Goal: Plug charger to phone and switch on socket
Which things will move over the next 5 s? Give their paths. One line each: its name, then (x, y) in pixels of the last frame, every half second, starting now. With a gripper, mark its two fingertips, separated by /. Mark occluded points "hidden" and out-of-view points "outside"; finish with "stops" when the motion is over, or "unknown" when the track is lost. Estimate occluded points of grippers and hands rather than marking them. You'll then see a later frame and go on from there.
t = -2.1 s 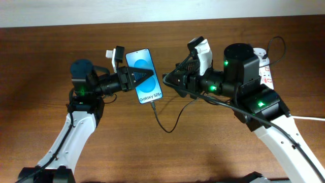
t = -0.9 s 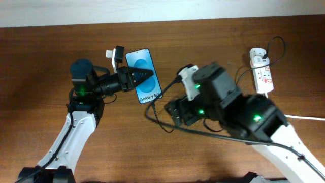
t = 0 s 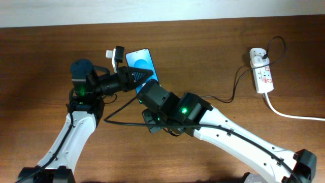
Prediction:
Galaxy smartphone with blue screen: (144, 76) (140, 74) (141, 73) (160, 79) (153, 89) (150, 91) stops
robot's left gripper: (151, 72)/(151, 72) (148, 70)/(148, 70) (148, 72)/(148, 72) (170, 73)/(170, 73) (157, 90)/(157, 90) (155, 92)/(159, 90) (147, 92)/(162, 86) (144, 90)/(161, 85) (141, 92)/(159, 86) (136, 94)/(155, 89) (127, 99)/(148, 95)
robot's right gripper: (148, 119)/(157, 114) (149, 112)/(149, 112) (136, 113)/(152, 102) (192, 84)/(224, 76) (188, 79)/(219, 72) (180, 74)/(210, 67) (178, 78)/(207, 72) (178, 78)/(207, 72) (177, 78)/(206, 73) (175, 80)/(204, 75) (176, 83)/(205, 77)

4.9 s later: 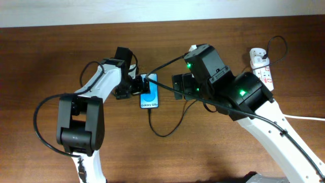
robot's left gripper: (130, 98)/(150, 93) (119, 85)/(143, 83) (80, 78)/(108, 73) (42, 110)/(80, 102) (49, 140)/(85, 134) (31, 182)/(72, 171) (30, 182)/(71, 171) outside stops
robot's right gripper: (176, 83)/(205, 77) (176, 83)/(205, 77) (179, 87)/(208, 81) (178, 87)/(207, 81) (177, 75)/(207, 70) (268, 73)/(268, 73) (279, 81)/(279, 81) (273, 69)/(273, 69) (269, 68)/(269, 68) (265, 71)/(265, 71) (266, 69)/(266, 69)

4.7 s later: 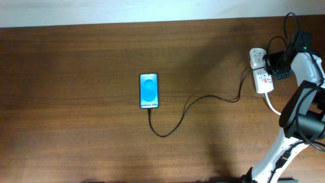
robot's right gripper: (265, 69)/(265, 69) (265, 69)/(265, 69) (267, 69)/(267, 69) (266, 69)/(266, 69) (286, 76)/(286, 76) (267, 69)/(268, 69) (267, 68)/(267, 68) (268, 69)/(268, 69) (266, 69)/(266, 69) (266, 68)/(266, 69) (261, 71)/(261, 71)

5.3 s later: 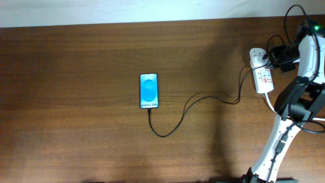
robot's left gripper: outside outside outside outside outside (70, 139)/(104, 140) (77, 113)/(109, 115) (90, 114)/(117, 117) stops
robot's right gripper: (266, 68)/(266, 68) (264, 71)/(264, 71) outside outside outside outside outside outside outside outside outside

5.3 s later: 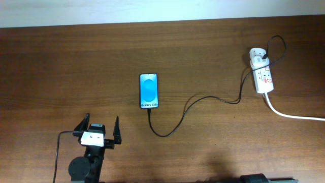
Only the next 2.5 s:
robot's right gripper: outside (289, 111)/(281, 125) (263, 100)/(276, 109) (241, 106)/(266, 112) (234, 109)/(261, 109) (234, 109)/(261, 109)

